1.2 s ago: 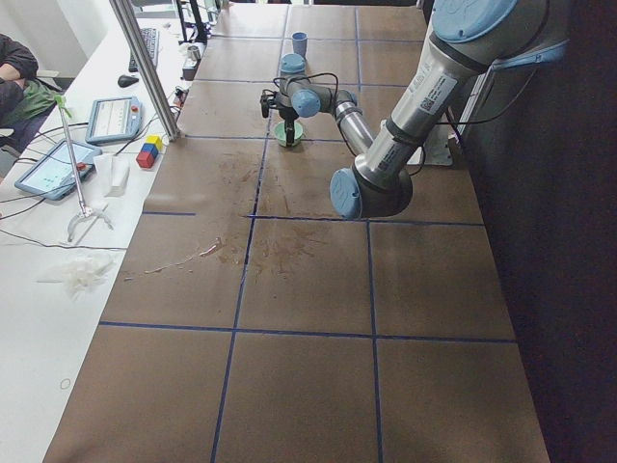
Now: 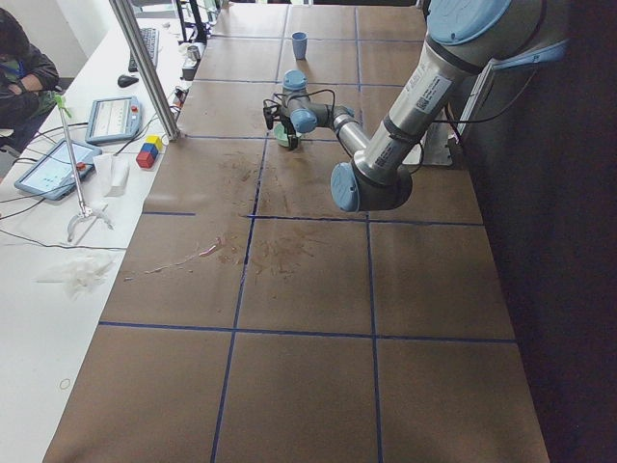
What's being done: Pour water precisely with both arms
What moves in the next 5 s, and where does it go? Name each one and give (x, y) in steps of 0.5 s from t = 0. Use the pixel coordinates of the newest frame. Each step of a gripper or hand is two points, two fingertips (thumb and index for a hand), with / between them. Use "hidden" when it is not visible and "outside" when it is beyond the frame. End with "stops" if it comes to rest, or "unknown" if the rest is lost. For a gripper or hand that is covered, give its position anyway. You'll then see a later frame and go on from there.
light green bowl: (288, 133) (288, 132) (287, 132) (283, 135) (272, 146) (263, 175) hidden hidden hidden hidden hidden
human hand on the left: (19, 88)/(20, 94) (15, 64)/(13, 66) (11, 40)/(7, 38) (9, 26)/(2, 21) (8, 32)/(0, 28) (21, 64)/(22, 66) (30, 82)/(35, 88) stops
human hand on the right: (23, 82)/(16, 89) outside outside outside (14, 21)/(3, 19) (20, 19)/(8, 20) (23, 19)/(11, 23) (21, 21)/(12, 27) (19, 21)/(11, 23) (17, 21)/(9, 19) (16, 21)/(7, 15)
robot's left gripper: (292, 151)/(288, 135) (295, 149)/(292, 140) (293, 145)/(293, 144) (290, 143)/(289, 143) (280, 155)/(279, 154) (267, 186)/(267, 185) (270, 232)/(270, 231) (279, 261)/(279, 260) (278, 273)/(279, 272) (283, 273)/(283, 273) (284, 273)/(284, 271)

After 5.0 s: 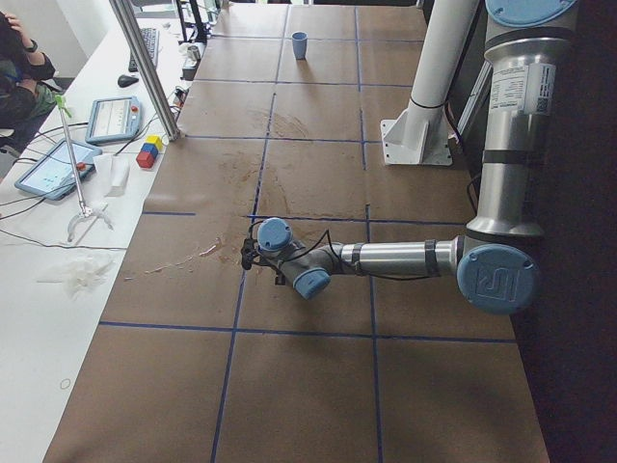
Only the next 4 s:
human hand on the right: (15, 21)/(7, 14) (22, 38)/(12, 36) (26, 49)/(17, 49) (27, 47)/(21, 41) (26, 42)/(21, 32) (22, 32)/(15, 21) (19, 28)/(10, 19) (21, 43)/(12, 42) (23, 59)/(13, 64)
robot's left gripper: (284, 273)/(284, 271) (283, 275)/(284, 263) (276, 279)/(281, 252) (259, 309)/(269, 280) (258, 324)/(268, 293) (265, 337)/(273, 302) (279, 352)/(285, 316) stops

